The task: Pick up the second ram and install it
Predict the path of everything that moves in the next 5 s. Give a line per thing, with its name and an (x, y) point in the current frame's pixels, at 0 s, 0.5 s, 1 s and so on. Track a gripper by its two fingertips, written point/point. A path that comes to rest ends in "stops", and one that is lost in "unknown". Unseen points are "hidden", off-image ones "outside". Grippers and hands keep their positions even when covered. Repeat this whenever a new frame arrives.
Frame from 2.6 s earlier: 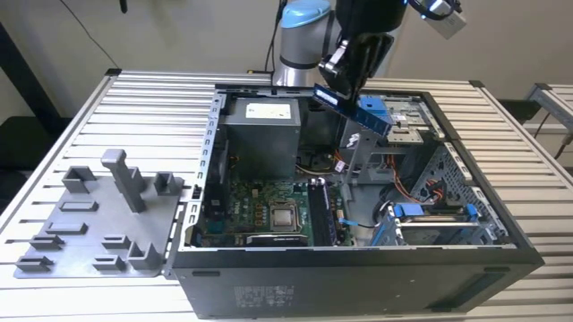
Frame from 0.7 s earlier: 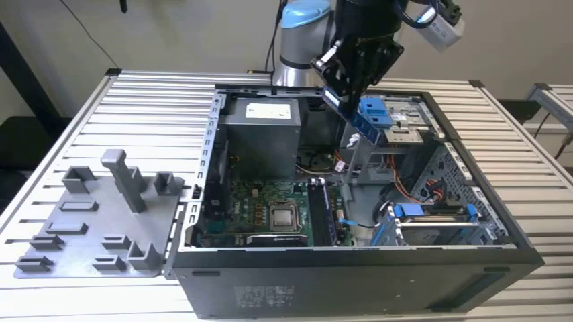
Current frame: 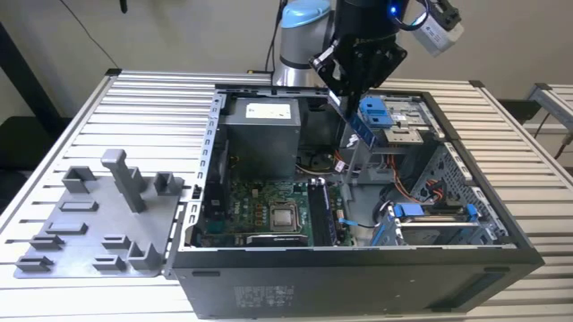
RAM stick with white label: (352, 117) (352, 119) (352, 121) (351, 123) (350, 124) (350, 125) (349, 125) (350, 126) (350, 128) (349, 130) (348, 132)
gripper: (348, 110)/(346, 111) (349, 111)/(346, 112) (349, 112)/(346, 113) (348, 113)/(346, 114) (348, 115)/(345, 115) (347, 116)/(345, 116) (347, 116)/(345, 116) (347, 117)/(345, 117) (348, 118)/(345, 118) (347, 121)/(345, 121) (347, 123)/(344, 123)

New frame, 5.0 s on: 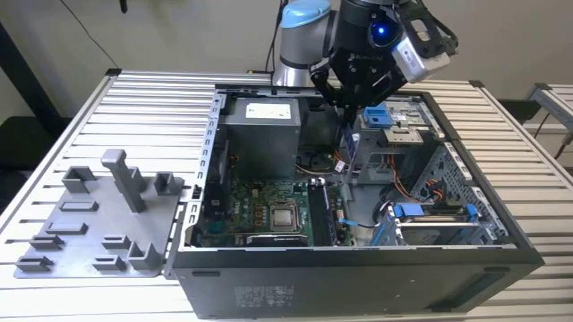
RAM stick with white label: (348, 132) (348, 135) (348, 137) (348, 139) (348, 141) (347, 143) (347, 145) stops
gripper: (347, 123)/(344, 123) (347, 125)/(344, 125) (347, 128)/(344, 128) (347, 130)/(344, 130) (347, 131)/(344, 131) (347, 133)/(344, 133) (347, 135)/(344, 135) stops

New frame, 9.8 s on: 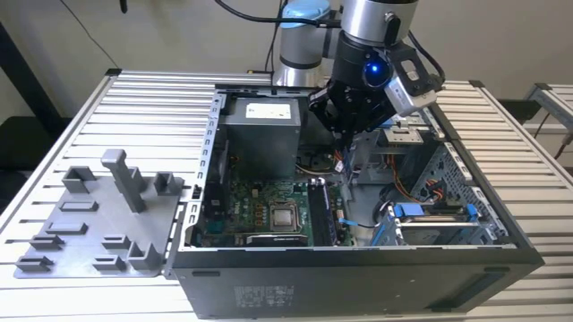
RAM stick with white label: (346, 156) (345, 157) (345, 158) (345, 160) (344, 163) (343, 165) (342, 168) (341, 170) (340, 172) (338, 176) (336, 180)
gripper: (344, 146)/(342, 146) (344, 147)/(342, 147) (344, 148)/(342, 148) (344, 149)/(341, 149) (343, 152)/(340, 152) (342, 155)/(340, 155) (341, 157)/(339, 157) (341, 158)/(339, 158) (341, 161)/(338, 161) (339, 164)/(337, 164) (337, 168)/(335, 168)

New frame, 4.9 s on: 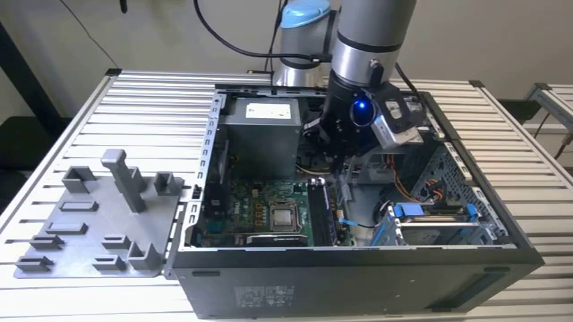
RAM stick with white label: (337, 179) (333, 183) (329, 187) (325, 191) (322, 193) (322, 194) (321, 195) (320, 195) (319, 198) (320, 203) (321, 207)
gripper: (338, 167)/(336, 167) (335, 171)/(333, 171) (331, 173)/(329, 173) (326, 177)/(324, 177) (322, 180)/(320, 180) (321, 181)/(319, 181) (321, 181)/(319, 181) (321, 181)/(319, 181) (319, 184)/(317, 184) (319, 187)/(317, 187) (320, 193)/(318, 193)

